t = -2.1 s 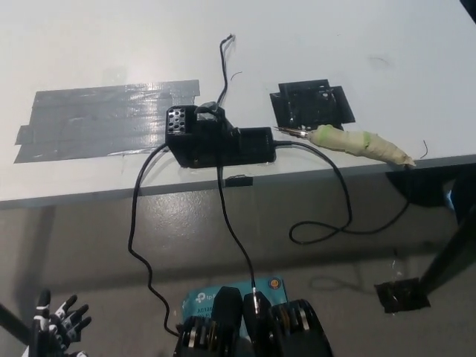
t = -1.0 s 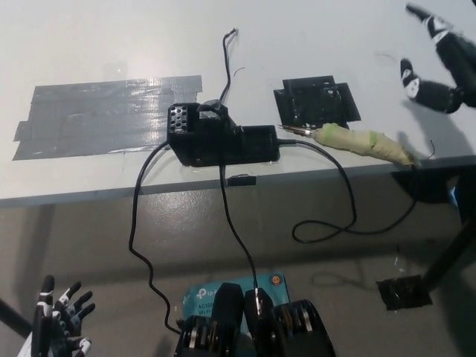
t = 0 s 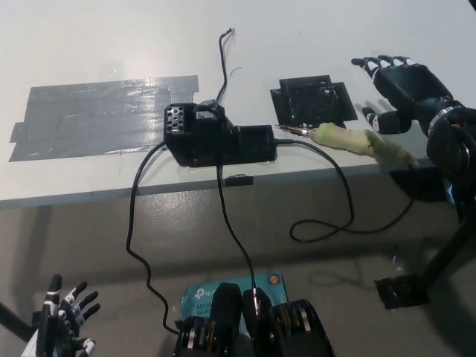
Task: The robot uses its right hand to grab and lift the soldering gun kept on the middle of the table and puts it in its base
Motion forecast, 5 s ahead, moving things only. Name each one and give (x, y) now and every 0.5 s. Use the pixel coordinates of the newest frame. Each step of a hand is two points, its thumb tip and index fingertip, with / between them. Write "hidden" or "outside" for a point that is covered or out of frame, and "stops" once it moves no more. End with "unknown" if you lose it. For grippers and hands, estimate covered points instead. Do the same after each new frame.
tape-wrapped soldering iron: (354, 142) (354, 142) (354, 142) (349, 134) (344, 133) (344, 135) (340, 137) (336, 138) (335, 138) (350, 140) (367, 121)
left robot hand: (83, 356)/(57, 277) (84, 356)/(59, 276) (88, 356)/(63, 277) (93, 355)/(72, 275) (96, 352)/(78, 270) (102, 349)/(86, 265) (112, 351)/(100, 267) (118, 352)/(109, 268) (120, 353)/(114, 269) (122, 355)/(116, 274) (123, 356)/(117, 277)
right robot hand: (366, 110)/(353, 61) (365, 129)/(352, 79) (370, 145)/(362, 96) (366, 143)/(361, 104) (356, 156)/(356, 112) (356, 161)/(360, 117) (351, 161)/(354, 115) (349, 162)/(348, 127) (351, 160)/(346, 128) (368, 155)/(364, 125) (391, 137)/(390, 107)

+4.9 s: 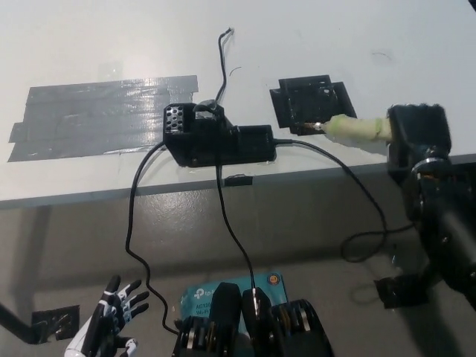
tape-wrapped soldering iron: (367, 129) (366, 87) (336, 83) (311, 64) (305, 61) (302, 60) (300, 64) (303, 72) (298, 76) (320, 89) (310, 87)
left robot hand: (123, 356)/(117, 277) (123, 356)/(117, 278) (124, 356)/(118, 281) (124, 356)/(117, 285) (123, 356)/(116, 286) (122, 356)/(115, 286) (123, 356)/(115, 286) (124, 356)/(117, 284) (125, 356)/(118, 283) (129, 356)/(123, 279) (131, 356)/(126, 280)
right robot hand: (391, 145)/(390, 116) (391, 103)/(387, 70) (368, 91)/(360, 60) (345, 75)/(333, 41) (340, 70)/(328, 36) (338, 69)/(327, 34) (337, 73)/(325, 38) (338, 79)/(326, 47) (334, 82)/(321, 50) (354, 95)/(343, 64) (345, 93)/(334, 62)

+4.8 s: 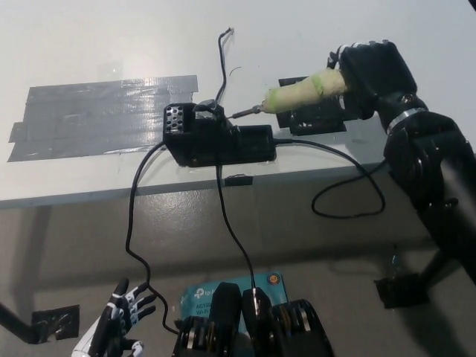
tape-wrapped soldering iron: (306, 91) (315, 80) (309, 73) (302, 68) (293, 72) (290, 78) (286, 88) (266, 100) (266, 97) (253, 90) (249, 90)
left robot hand: (131, 356)/(125, 280) (132, 356)/(126, 281) (133, 356)/(127, 281) (133, 356)/(127, 280) (134, 356)/(129, 280) (138, 356)/(133, 280) (141, 356)/(137, 279) (144, 356)/(142, 279) (148, 356)/(149, 278) (152, 353)/(158, 272) (157, 354)/(165, 273)
right robot hand: (341, 98)/(330, 67) (351, 86)/(339, 55) (345, 79)/(333, 48) (338, 75)/(327, 42) (331, 79)/(317, 47) (327, 84)/(313, 53) (322, 94)/(309, 63) (302, 111)/(288, 80) (305, 106)/(290, 77) (286, 91)/(273, 63) (274, 92)/(261, 66)

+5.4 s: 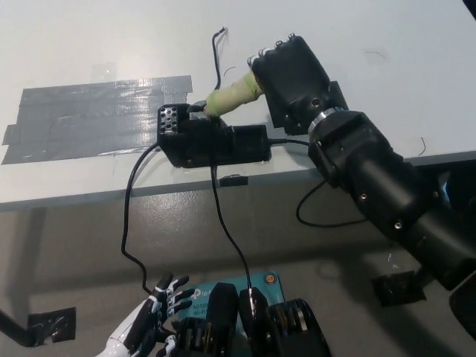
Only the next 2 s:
tape-wrapped soldering iron: (246, 90) (252, 88) (254, 88) (263, 89) (249, 90)
right robot hand: (265, 93)/(251, 68) (229, 118)/(205, 73) (227, 121)/(194, 69) (286, 193)/(266, 170) outside

